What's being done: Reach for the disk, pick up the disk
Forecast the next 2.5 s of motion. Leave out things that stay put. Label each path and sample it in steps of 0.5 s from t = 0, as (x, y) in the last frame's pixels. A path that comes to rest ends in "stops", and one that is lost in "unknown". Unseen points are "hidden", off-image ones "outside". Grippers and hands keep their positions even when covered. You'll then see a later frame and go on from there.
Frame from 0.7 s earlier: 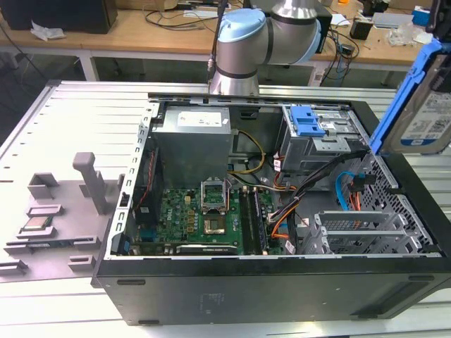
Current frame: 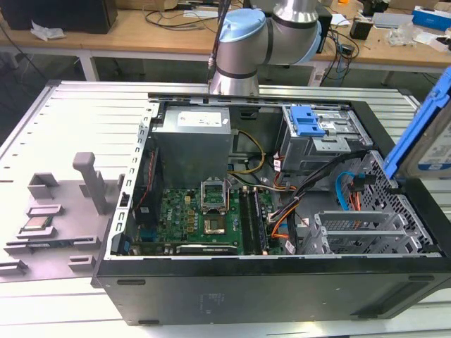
hard disk in blue caddy: (443, 129) (440, 145) (433, 156) (421, 160) (409, 163) (399, 166)

